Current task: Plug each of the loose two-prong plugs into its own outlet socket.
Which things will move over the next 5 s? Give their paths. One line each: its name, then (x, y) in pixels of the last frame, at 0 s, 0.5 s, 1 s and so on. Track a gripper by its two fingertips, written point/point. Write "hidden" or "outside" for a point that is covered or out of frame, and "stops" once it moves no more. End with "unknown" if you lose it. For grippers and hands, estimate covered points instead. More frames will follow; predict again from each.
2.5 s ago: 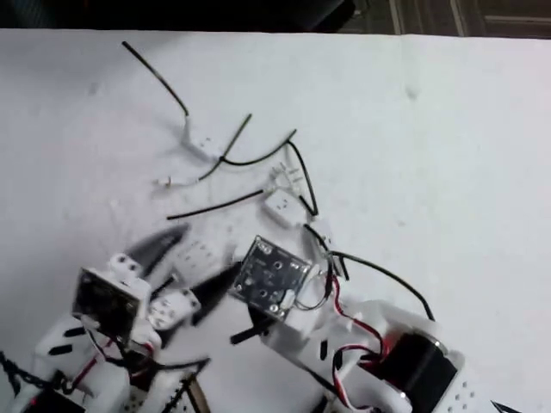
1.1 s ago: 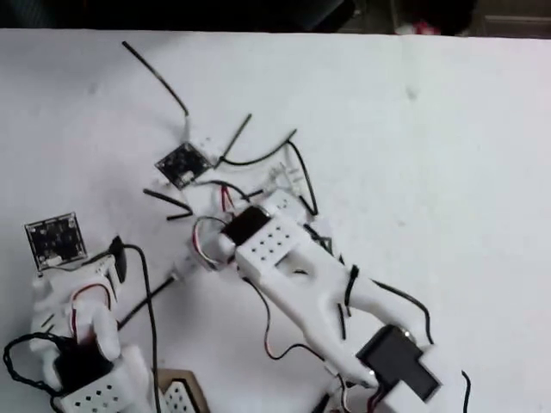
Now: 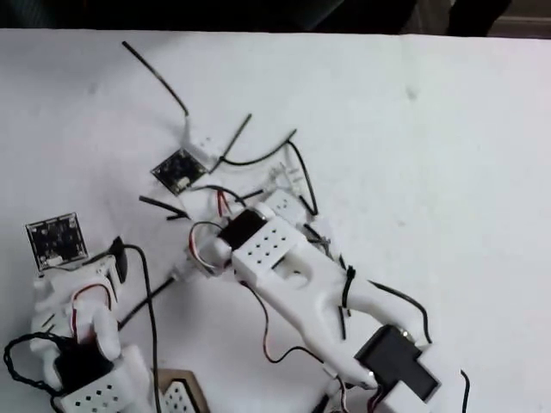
white two-prong plug with black lead: (198, 237) (196, 238) (195, 239) (200, 246) (203, 250) (202, 250) (201, 248) (199, 247) (197, 236) (173, 202) hidden
left gripper: (90, 241)/(119, 236) (90, 241)/(119, 236) (90, 241)/(119, 236) (113, 244)/(149, 243) (145, 253)/(183, 262) (169, 263)/(201, 283) (173, 264)/(204, 286) (176, 265)/(207, 288) (186, 259)/(206, 279) (176, 225)/(191, 243) (168, 195)/(184, 212)
right gripper: (195, 248)/(209, 236) (193, 249)/(207, 237) (191, 249)/(205, 237) (215, 257)/(236, 237) (252, 260)/(278, 238) (280, 257)/(305, 239) (280, 257)/(305, 240) (281, 258)/(306, 241) (281, 258)/(306, 241) (289, 256)/(313, 240) (294, 255)/(319, 239)

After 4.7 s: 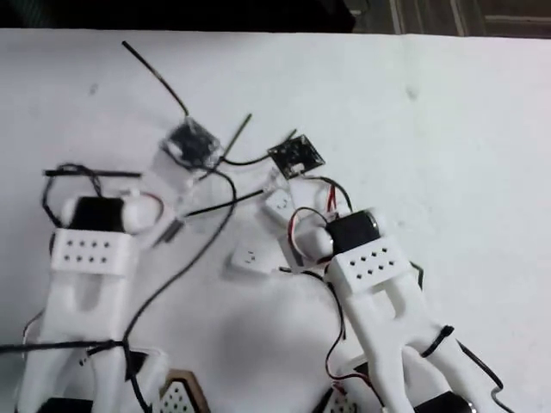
white two-prong plug with black lead: (158, 182) hidden hidden hidden hidden hidden hidden hidden (185, 142) stops
white outlet socket with black lead: hidden hidden hidden (203, 145) (203, 145) (203, 145) (203, 144) hidden (179, 125) stops
left gripper: (168, 206)/(182, 223) (169, 187)/(186, 204) (170, 167)/(189, 186) (169, 155)/(191, 176) (166, 173)/(193, 197) (170, 177)/(199, 201) (171, 165)/(187, 181) (173, 172)/(188, 189) (193, 208)/(212, 226) (159, 226)/(186, 237) (126, 244)/(160, 248)
right gripper: (294, 255)/(319, 239) (294, 255)/(319, 239) (294, 255)/(319, 239) (294, 255)/(319, 239) (294, 255)/(319, 239) (294, 255)/(319, 239) (294, 255)/(319, 239) (294, 255)/(319, 239) (294, 255)/(319, 239) (267, 261)/(290, 243) (239, 266)/(261, 247)

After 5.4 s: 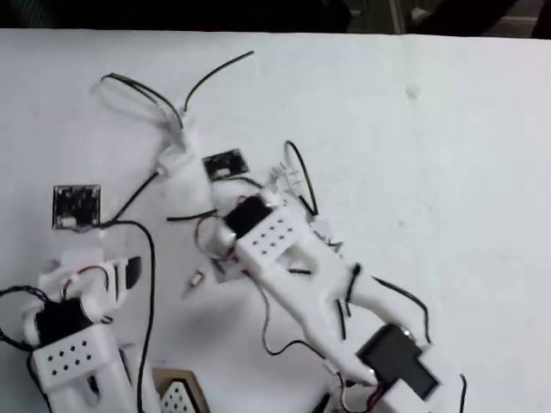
white two-prong plug with black lead: (203, 274) (201, 272) hidden hidden hidden hidden (369, 261) (386, 278) (396, 288) (395, 283) (392, 269)
right gripper: (217, 271)/(238, 250) (199, 279)/(222, 259) (188, 281)/(209, 264) (183, 280)/(200, 268) (237, 275)/(252, 265) (305, 268)/(320, 261) (362, 266)/(378, 262) (380, 280)/(395, 280) (390, 288)/(405, 290) (388, 282)/(404, 284) (385, 270)/(401, 271)

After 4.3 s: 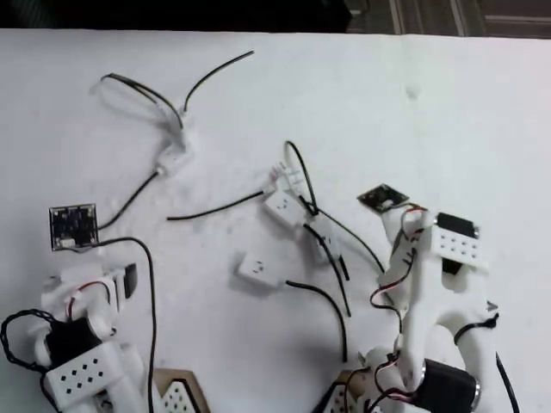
white two-prong plug with black lead: (396, 288) (393, 275) (391, 261) (361, 255) (324, 252) (294, 250) hidden hidden hidden hidden hidden
left gripper: (97, 264)/(134, 263) (97, 264)/(134, 263) (97, 264)/(134, 263) (108, 256)/(150, 257) (122, 247)/(169, 249) (132, 240)/(184, 243) (126, 241)/(176, 243) (120, 243)/(168, 244) stops
right gripper: (389, 287)/(405, 290) (386, 275)/(402, 276) (384, 262)/(399, 263) (354, 261)/(369, 257) (317, 262)/(332, 254) (287, 265)/(302, 253) (283, 276)/(299, 265) (279, 287)/(295, 276) (277, 292)/(293, 281) (277, 288)/(293, 277) (276, 282)/(292, 272)

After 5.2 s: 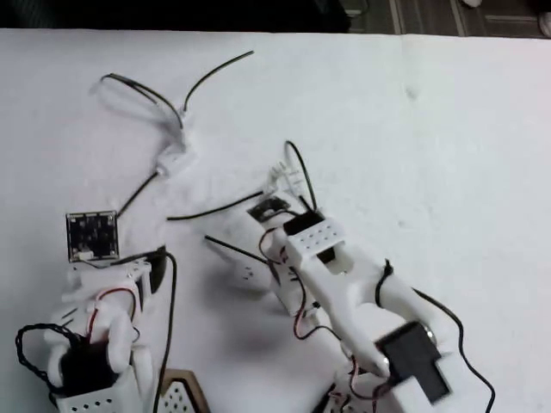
white two-prong plug with black lead: hidden (302, 250) (285, 247) (249, 276) (252, 308) (297, 262) (358, 236) (368, 235) (377, 235) (387, 234) (387, 234)
white outlet socket with black lead: (252, 275) (252, 275) (252, 275) (252, 275) (252, 275) (252, 275) (252, 275) (253, 274) (254, 272) (255, 270) (256, 264)
left gripper: (116, 244)/(164, 246) (118, 233)/(174, 236) (146, 224)/(206, 240) (181, 223)/(238, 251) (201, 238)/(251, 280) (166, 224)/(226, 251) (168, 225)/(226, 256) (194, 232)/(237, 263) (220, 239)/(249, 270) (245, 245)/(260, 277) (255, 227)/(275, 248)
right gripper: (275, 278)/(290, 268) (288, 265)/(304, 253) (276, 252)/(294, 243) (239, 280)/(256, 266) (240, 306)/(257, 294) (286, 246)/(303, 238) (349, 231)/(368, 229) (358, 230)/(377, 229) (366, 229)/(386, 229) (375, 228)/(395, 229) (375, 228)/(395, 229)

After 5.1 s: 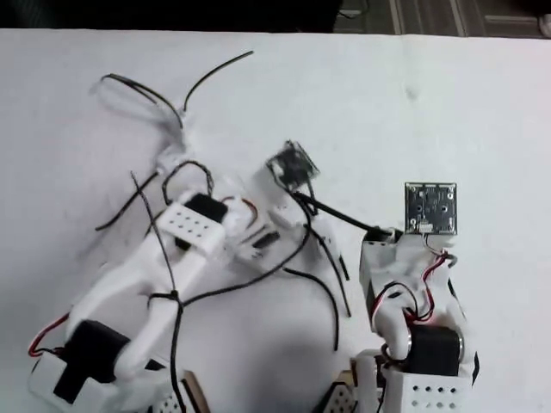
white outlet socket with black lead: (257, 262) (257, 262) (258, 260) (260, 255) (251, 278) (251, 278) hidden hidden hidden (219, 256) (219, 256)
left gripper: (257, 222)/(277, 241) (255, 243)/(268, 279) (256, 241)/(267, 269) (257, 234)/(270, 262) (229, 200)/(258, 232) (249, 220)/(265, 257) (272, 244)/(285, 273) (270, 222)/(285, 241) (242, 208)/(257, 224) (213, 214)/(230, 236) (200, 232)/(220, 263)

